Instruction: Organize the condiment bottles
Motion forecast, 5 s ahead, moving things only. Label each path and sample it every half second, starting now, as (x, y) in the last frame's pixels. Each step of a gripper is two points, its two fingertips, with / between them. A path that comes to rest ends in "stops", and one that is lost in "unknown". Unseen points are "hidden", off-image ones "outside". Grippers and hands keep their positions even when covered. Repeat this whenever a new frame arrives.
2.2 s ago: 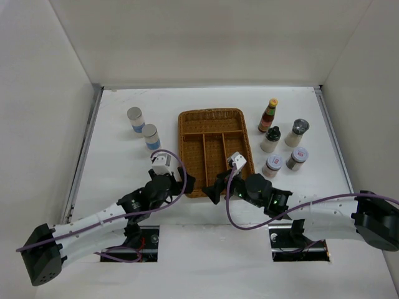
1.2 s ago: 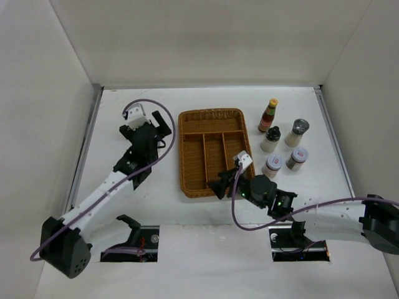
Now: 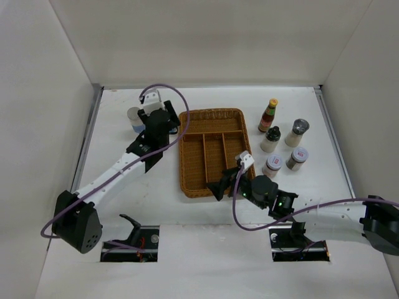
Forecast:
blue-label shaker with silver lid: (171, 123) (189, 115) (191, 118) stops
blue-label shaker with silver lid: (137, 120) (137, 120) (137, 120) hidden hidden hidden hidden hidden hidden hidden (195, 139)
robot's left gripper: (157, 116)/(171, 112) (179, 109)/(193, 107) (182, 112)/(200, 110) (147, 102)/(168, 93) (124, 120)/(142, 109) (129, 124)/(140, 118) (135, 131)/(147, 125) (152, 133)/(166, 129) (182, 139)/(196, 139) (185, 139)/(201, 138) (174, 139)/(197, 138)
robot's right gripper: (206, 183)/(221, 172) (207, 181)/(222, 170) (207, 181)/(222, 170) (208, 180)/(223, 170) (208, 181)/(223, 170) (207, 181)/(223, 170) (208, 181)/(224, 171) (208, 181)/(224, 170) (219, 171)/(236, 163) (225, 166)/(242, 161) (254, 128)/(264, 129)

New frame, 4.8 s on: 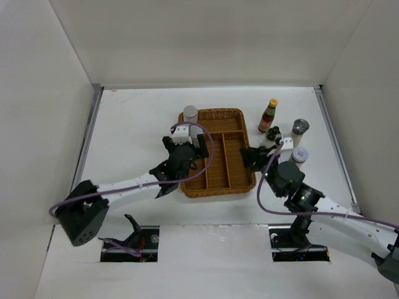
white bottle with black cap: (271, 140) (271, 140) (271, 140) (251, 127) (214, 140) (214, 143) stops
salt grinder with dark clear top: (297, 133) (297, 133) (297, 133) (297, 133) (297, 133) (297, 133) (297, 133) (297, 133) (297, 133) (258, 130) (221, 160)
robot's left gripper: (181, 141)/(204, 140) (150, 156)/(170, 149) (149, 161)/(167, 152) (148, 161)/(165, 151) (148, 161)/(165, 151) (148, 161)/(166, 151) (149, 161)/(167, 151) (150, 162)/(168, 152) stops
robot's right gripper: (241, 147)/(248, 147) (264, 132)/(285, 138) (265, 130)/(283, 135) (247, 119)/(262, 120) (210, 134)/(224, 131) (207, 133)/(227, 130) (292, 113)/(311, 125) (294, 120)/(313, 130) (296, 120)/(308, 127) (264, 115)/(279, 119) (209, 151)/(224, 148)

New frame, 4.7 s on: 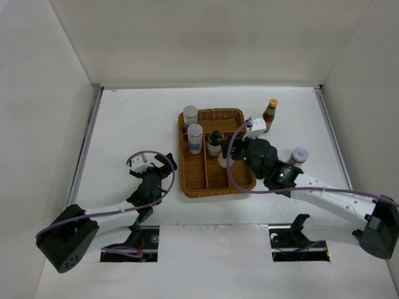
salt grinder with dark clear top: (226, 154) (217, 165) stops
small spice jar with white lid: hidden (272, 166) (272, 166) (272, 166) (272, 166) (263, 140) (240, 119) (229, 120) stops
robot's right gripper: (221, 140)/(236, 137) (206, 157)/(220, 153) (234, 139)/(254, 139) (268, 157)/(289, 164) (269, 155)/(283, 161) (266, 131)/(281, 135) (232, 106)/(246, 107) (223, 113)/(237, 113) (233, 91)/(254, 93) (267, 98)/(288, 103) (268, 104)/(277, 105)

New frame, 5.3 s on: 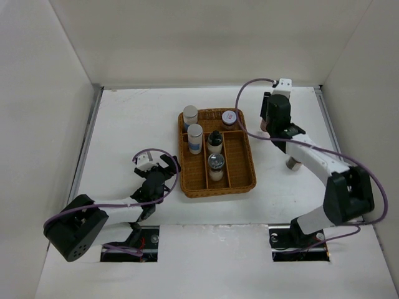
red sauce bottle with yellow cap: (268, 116) (239, 128) (236, 136) stops
small dark spice jar with white lid: (297, 159) (297, 159) (297, 159) (297, 159) hidden hidden hidden hidden hidden (238, 166) (238, 166)
robot's right gripper: (267, 104)/(277, 104) (237, 112)/(246, 111) (232, 126)/(242, 125) (229, 123)/(248, 123) (294, 135)/(312, 149) (291, 148)/(309, 160) (279, 144)/(294, 151) (234, 157)/(249, 157) (230, 161)/(245, 161) (239, 145)/(260, 147) (287, 138)/(297, 147)

